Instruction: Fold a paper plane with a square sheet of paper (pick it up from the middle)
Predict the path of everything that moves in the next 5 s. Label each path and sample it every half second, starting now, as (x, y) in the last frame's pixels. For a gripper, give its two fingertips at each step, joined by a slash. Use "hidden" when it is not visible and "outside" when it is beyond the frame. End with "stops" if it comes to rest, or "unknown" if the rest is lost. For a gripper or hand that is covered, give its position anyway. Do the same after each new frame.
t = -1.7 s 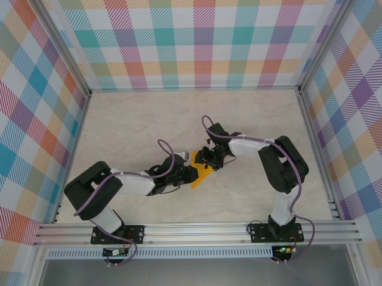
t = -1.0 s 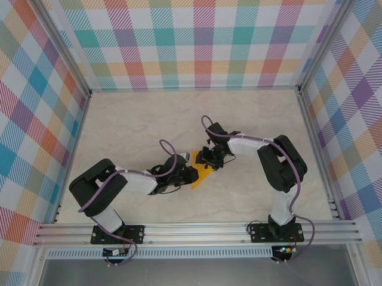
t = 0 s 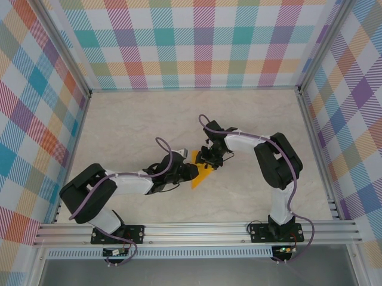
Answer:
robot's right gripper: (199, 167)/(207, 170) (200, 167)/(207, 170) (200, 167)/(207, 170) (200, 167)/(207, 170) (200, 167)/(207, 170) (200, 167)/(207, 170) (200, 166)/(207, 169) (203, 154)/(210, 156) (202, 166)/(203, 167) (199, 168)/(200, 168) (200, 162)/(201, 162)

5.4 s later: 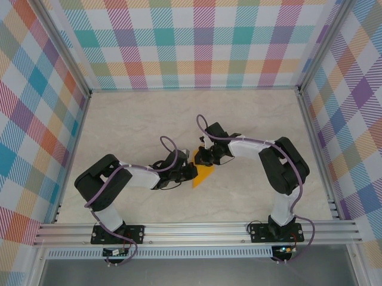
robot's right gripper: (196, 163)/(197, 164) (201, 165)/(202, 165) (198, 165)/(198, 165) (202, 164)/(202, 164) (200, 162)/(200, 162) (207, 152)/(207, 152) (201, 157)/(201, 157) (202, 160)/(203, 160) (206, 154)/(206, 154) (202, 155)/(203, 155) (211, 146)/(211, 146)

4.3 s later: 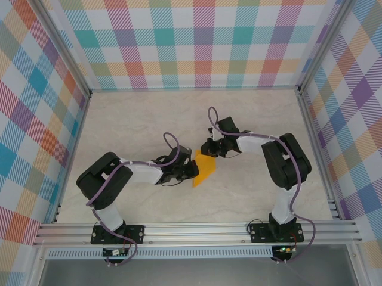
robot's left gripper: (197, 173)/(197, 173) (197, 173)/(197, 173) (197, 173)/(197, 173) (197, 172)/(198, 172) (196, 168)/(198, 167) (192, 171)/(195, 170) (188, 171)/(194, 168) (193, 167)/(200, 167) (202, 168)/(204, 168) stops
robot's right gripper: (201, 153)/(202, 153) (207, 151)/(207, 151) (211, 146)/(211, 146) (201, 162)/(201, 162) (202, 164)/(202, 164) (202, 163)/(203, 164) (202, 158)/(204, 159) (202, 159)/(205, 161) (203, 158)/(206, 160) (206, 160)/(209, 161) (204, 163)/(210, 165)

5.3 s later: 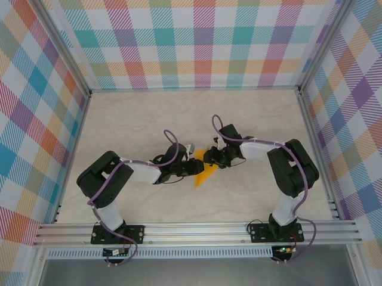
robot's left gripper: (200, 167)/(204, 167) (198, 166)/(201, 166) (197, 167)/(199, 166) (197, 167)/(198, 167) (195, 166)/(199, 166) (193, 165)/(196, 164) (197, 165)/(199, 165) (194, 166)/(195, 166) stops

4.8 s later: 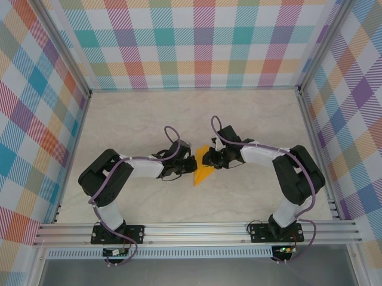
orange folded paper: (204, 163) (204, 163) (204, 163) (205, 162) (204, 162) (205, 163) (205, 172) stops
robot's left gripper: (195, 166)/(195, 166) (195, 166)/(196, 166) (196, 164)/(197, 164) (197, 164)/(198, 164) (190, 160)/(196, 159) (173, 168)/(184, 165) (174, 174)/(188, 172) (187, 180)/(197, 184) (198, 178)/(200, 179) (200, 177)/(200, 177) (198, 175)/(198, 175)
robot's right gripper: (203, 164)/(205, 165) (204, 167)/(208, 168) (204, 167)/(208, 168) (204, 166)/(207, 168) (204, 159)/(211, 161) (204, 166)/(211, 169) (205, 176)/(212, 178) (208, 174)/(214, 176) stops

